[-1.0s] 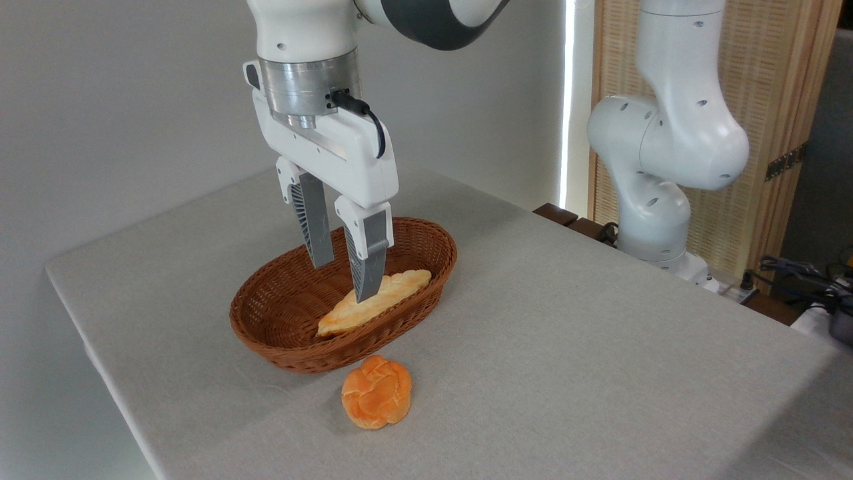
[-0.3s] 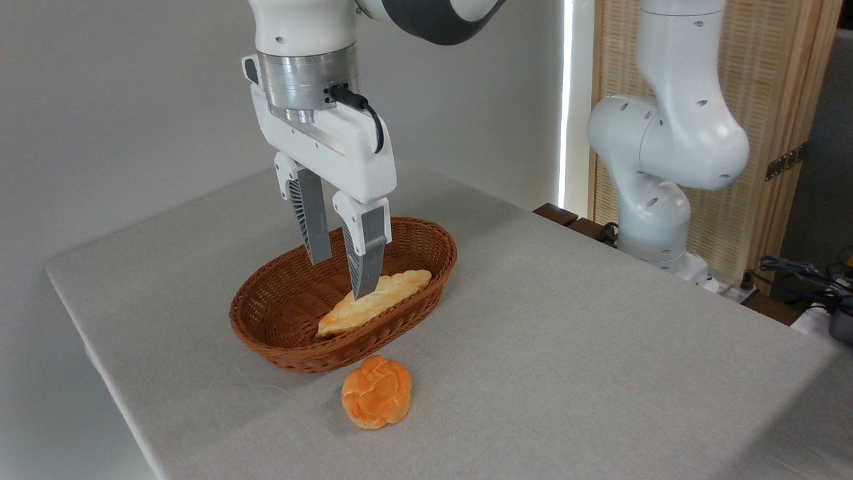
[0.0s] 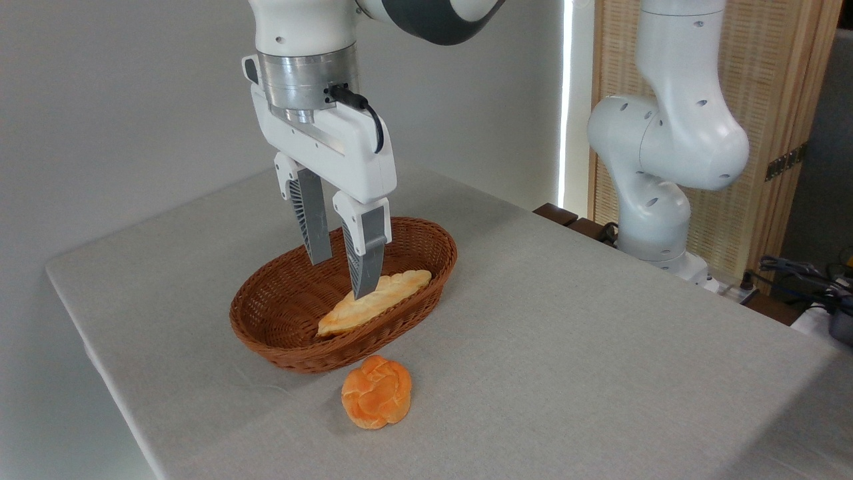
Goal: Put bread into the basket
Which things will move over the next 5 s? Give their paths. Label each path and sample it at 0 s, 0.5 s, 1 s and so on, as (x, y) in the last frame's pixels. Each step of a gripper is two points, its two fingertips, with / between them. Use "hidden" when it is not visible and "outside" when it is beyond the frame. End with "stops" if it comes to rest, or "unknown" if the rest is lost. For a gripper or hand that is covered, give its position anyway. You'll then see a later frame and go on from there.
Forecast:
robot gripper: (320, 263)/(363, 296) (321, 263)/(363, 296) (321, 262)/(364, 296) (323, 261)/(365, 296) (325, 261)/(367, 295) (330, 264)/(373, 298) (346, 277)/(390, 314) (363, 344)/(404, 387) (362, 365)/(399, 409) (357, 372)/(389, 415) (364, 384)/(381, 401)

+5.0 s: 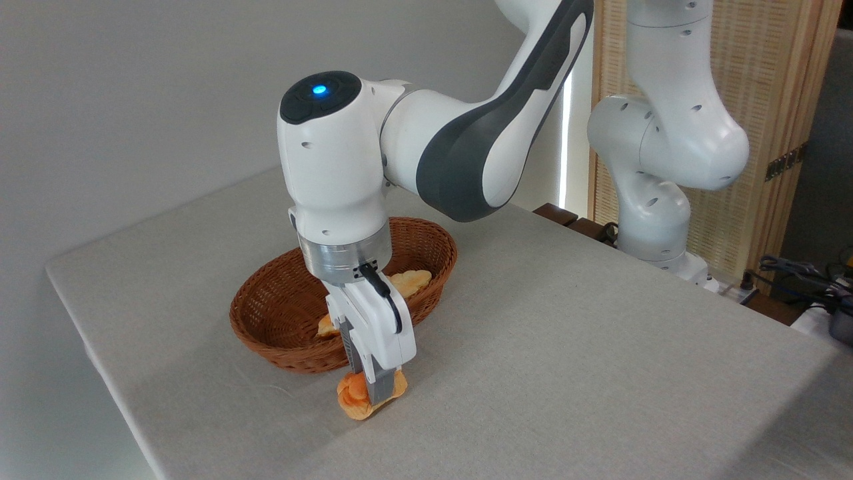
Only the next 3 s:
round orange bread roll: (371, 389) (339, 356) (319, 304) (321, 277) (324, 290) stops
robot gripper: (364, 384)/(381, 401) (331, 349)/(348, 367) (313, 298)/(326, 316) (318, 272)/(325, 287) (320, 280)/(333, 298) (316, 278)/(346, 304) (313, 276)/(356, 309)

